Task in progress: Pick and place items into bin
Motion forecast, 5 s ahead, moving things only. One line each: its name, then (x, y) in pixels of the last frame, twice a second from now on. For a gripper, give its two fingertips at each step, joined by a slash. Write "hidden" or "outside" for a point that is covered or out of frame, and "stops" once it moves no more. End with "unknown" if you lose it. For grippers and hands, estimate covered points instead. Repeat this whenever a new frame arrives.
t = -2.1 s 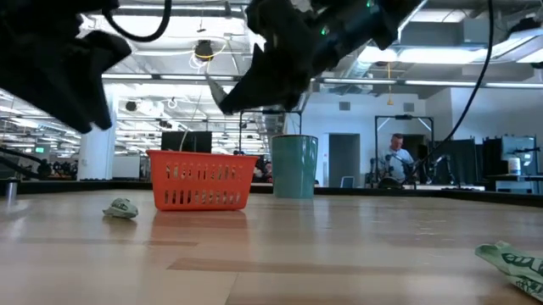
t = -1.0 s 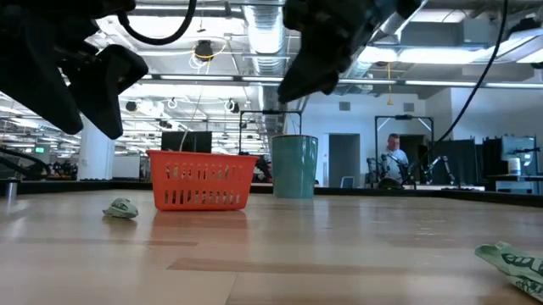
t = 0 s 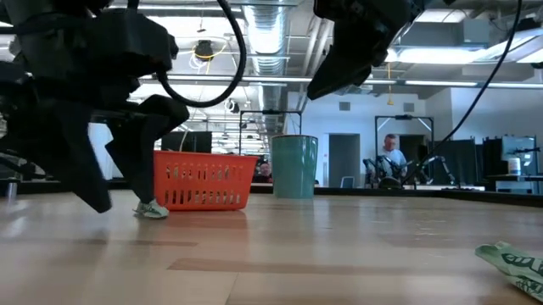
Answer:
crumpled dollar bill: (151, 208) (151, 208) (152, 208) (152, 208) (151, 208) (156, 191) (164, 163) (182, 129) (203, 132) hidden hidden
robot's left gripper: (145, 202)/(104, 211) (143, 193)/(95, 196) (171, 194)/(135, 201) (167, 197)/(131, 205) (164, 222)/(128, 233) (157, 223)/(141, 228) (149, 182)/(148, 182) (188, 142)/(188, 142) (213, 141)/(213, 141) (210, 156)/(207, 156) (206, 157)/(200, 158)
robot's right gripper: (310, 93)/(310, 97) (310, 93)/(310, 98) (310, 93)/(310, 98) (310, 93)/(310, 98) (311, 94)/(310, 98) (311, 94)/(310, 99) (320, 95)/(319, 100) (365, 112)/(362, 116) (380, 103)/(376, 107) (458, 96)/(448, 107) outside

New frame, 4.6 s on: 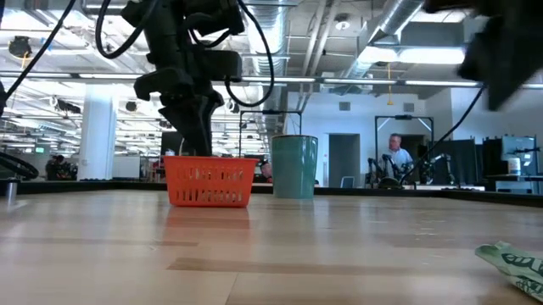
crumpled dollar bill: hidden hidden hidden hidden hidden (472, 109) (398, 109) (276, 107) (226, 130) hidden hidden
robot's left gripper: (210, 155)/(206, 156) (206, 157)/(200, 158) (208, 156)/(202, 158) (211, 155)/(205, 157) (212, 155)/(206, 156) (209, 136)/(204, 135) (204, 109)/(199, 109) (188, 114)/(184, 115) (189, 114)/(185, 115) (224, 86)/(218, 77) (281, 37)/(261, 18)
robot's right gripper: (503, 93)/(489, 109) outside outside outside outside outside (349, 108)/(349, 108) (241, 102)/(241, 102) (229, 121)/(230, 122) (290, 139)/(291, 141) (381, 132)/(381, 131)

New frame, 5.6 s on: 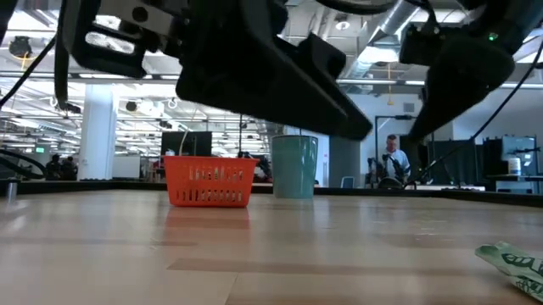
crumpled dollar bill: (518, 268) (518, 268) hidden hidden hidden hidden (353, 200) (234, 134) (213, 143) hidden hidden
robot's left gripper: (373, 125)/(350, 120) (497, 113)/(474, 102) (533, 165)/(507, 176) outside/(533, 294) outside outside (330, 182)/(329, 182) (218, 127)/(218, 128) (210, 142)/(209, 143) (208, 147)/(206, 146) (173, 108)/(170, 102)

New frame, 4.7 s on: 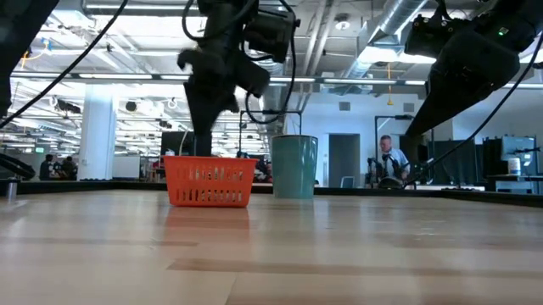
crumpled dollar bill: hidden hidden hidden hidden hidden hidden hidden hidden (60, 153) (120, 153) (181, 153)
robot's left gripper: (197, 142)/(194, 139) (171, 78)/(167, 71) (108, 63)/(96, 54) outside outside outside outside outside (155, 116)/(155, 116) (214, 133)/(214, 133) (217, 135)/(217, 135)
robot's right gripper: (409, 137)/(408, 137) (408, 137)/(408, 137) (402, 132)/(402, 133) (388, 125)/(389, 126) (385, 125)/(386, 125) (384, 124)/(385, 124) (384, 124)/(385, 124) (383, 123)/(384, 123) (382, 122)/(383, 122) stops

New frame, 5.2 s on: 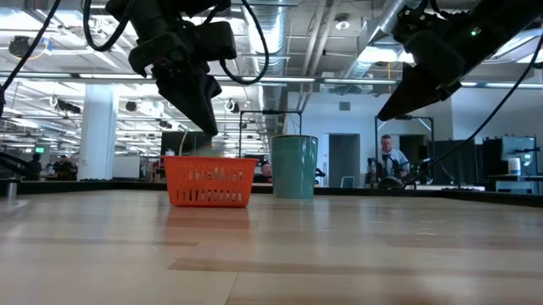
robot's left gripper: (217, 135)/(215, 135) (159, 116)/(155, 112) (110, 110)/(106, 106) (56, 133)/(50, 128) outside outside outside outside outside (119, 124)/(119, 124) (237, 109)/(237, 109)
robot's right gripper: (379, 119)/(381, 119) (368, 99)/(366, 100) (351, 90)/(350, 90) (389, 69)/(389, 69) (399, 67)/(399, 67) (397, 82)/(397, 82) stops

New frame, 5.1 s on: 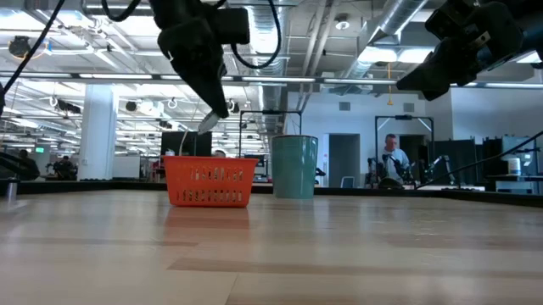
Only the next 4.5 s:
robot's left gripper: (229, 118)/(229, 118) (209, 133)/(206, 132) (101, 98)/(90, 92) outside outside outside outside outside (120, 117)/(120, 117) (233, 123)/(233, 123)
robot's right gripper: (397, 86)/(397, 86) (399, 90)/(399, 90) (395, 80)/(395, 80) (395, 85)/(395, 85) (394, 85)/(394, 85) (394, 85)/(394, 85) (394, 85)/(394, 86) (394, 85)/(394, 86) (396, 94)/(396, 94) (392, 61)/(392, 61)

